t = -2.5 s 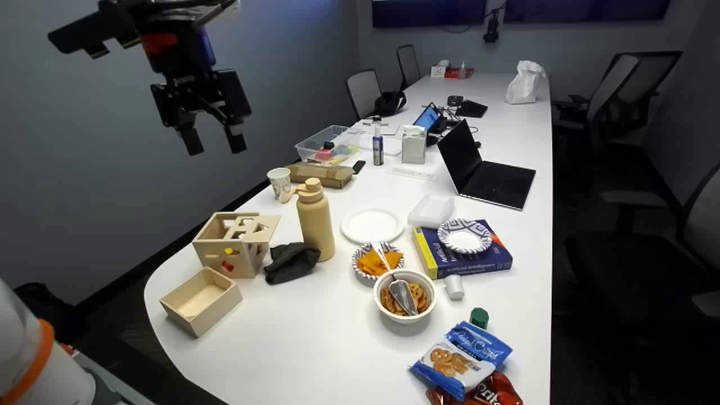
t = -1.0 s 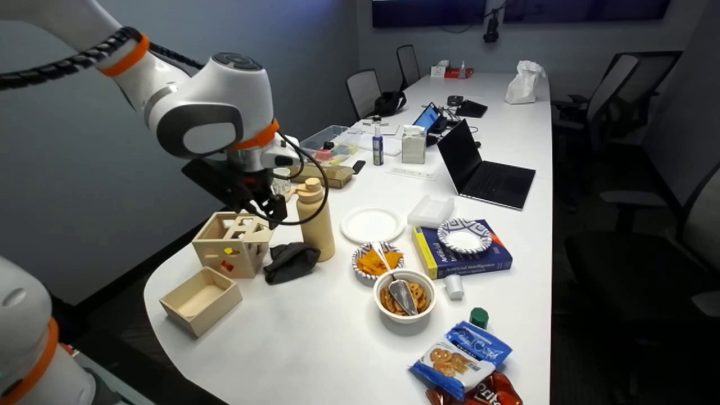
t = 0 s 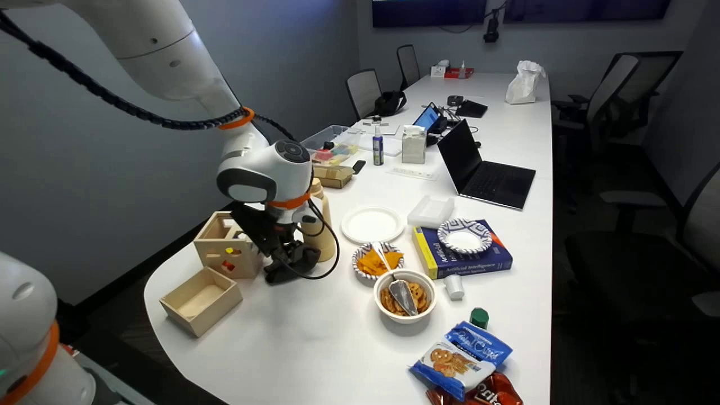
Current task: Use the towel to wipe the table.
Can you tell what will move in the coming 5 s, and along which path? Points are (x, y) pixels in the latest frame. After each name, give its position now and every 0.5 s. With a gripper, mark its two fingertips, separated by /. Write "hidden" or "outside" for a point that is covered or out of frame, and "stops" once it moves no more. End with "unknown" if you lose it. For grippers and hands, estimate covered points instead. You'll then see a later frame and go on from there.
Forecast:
black towel: (291, 262) (291, 262) (291, 262) (291, 262) (291, 262) (291, 262) (291, 262) (291, 262) (292, 266) (296, 283) (311, 299)
shallow wooden tray: (201, 300) (200, 305) (198, 310) (196, 314) stops
gripper: (287, 262)/(268, 241) (298, 264)/(280, 243) (293, 253)/(274, 233) (285, 248)/(266, 226) (292, 259)/(276, 234) (299, 264)/(284, 240) (302, 267)/(287, 244) (301, 265)/(292, 251) (297, 260)/(296, 259) (300, 274)/(299, 274) (314, 301)/(313, 300)

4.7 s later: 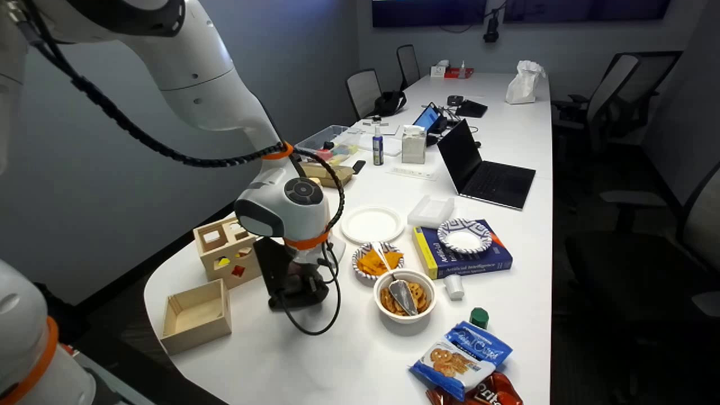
black towel: (298, 290) (322, 307) (323, 314) (321, 320) (319, 326) (323, 304) (305, 309) (321, 336) (348, 330) (323, 340) (323, 364)
gripper: (306, 289)/(305, 288) (328, 301)/(328, 300) (320, 282)/(319, 281) (299, 307)/(298, 306) (327, 320)/(326, 319) (330, 294)/(330, 293) (309, 308)/(309, 307) (331, 347)/(331, 345) (356, 330)/(356, 328) (327, 328)/(327, 326) (327, 389)/(328, 387)

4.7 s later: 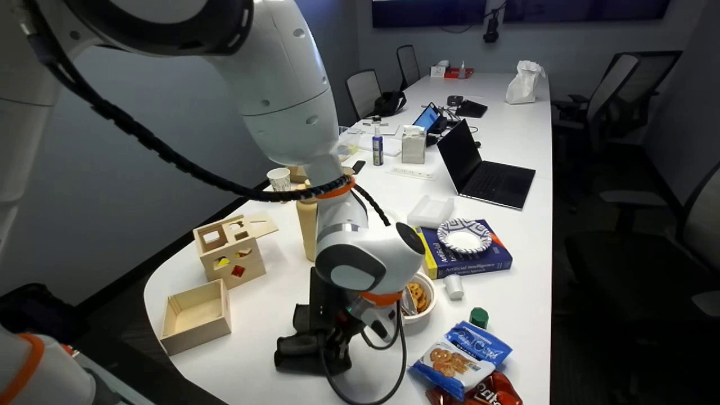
black towel: (312, 344) (333, 381) (319, 355) (281, 373) (288, 368) (263, 342) (253, 357) (283, 362) (296, 322) (274, 310) (299, 322)
gripper: (321, 352)/(321, 351) outside/(344, 404) (332, 363)/(332, 361) (286, 377)/(286, 375) (302, 378)/(301, 376) (274, 339)/(274, 338) (259, 357)/(258, 356) (295, 363)/(294, 362) (304, 318)/(303, 317) (281, 309)/(280, 308) (307, 322)/(307, 321)

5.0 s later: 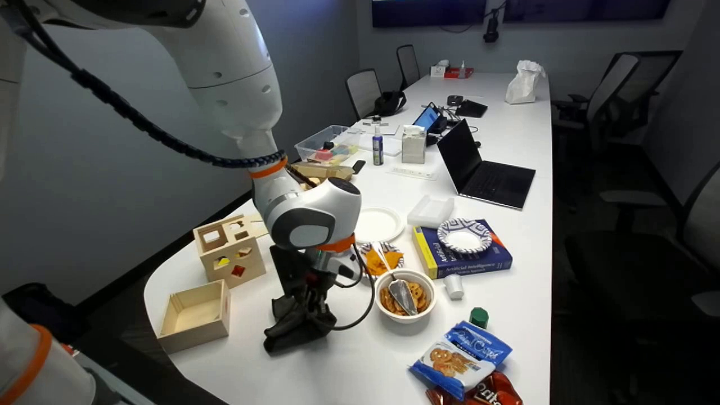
black towel: (299, 322) (312, 297) (297, 295) (290, 305) (291, 282) (281, 266) (275, 263) stops
gripper: (307, 322)/(307, 321) (325, 292)/(324, 291) (300, 288)/(300, 288) (298, 307)/(297, 305) (297, 273)/(297, 272) (280, 258)/(280, 257) (279, 252)/(278, 251) (275, 248)/(274, 247) (278, 253)/(274, 243) (284, 262)/(275, 236) (292, 265)/(281, 237)

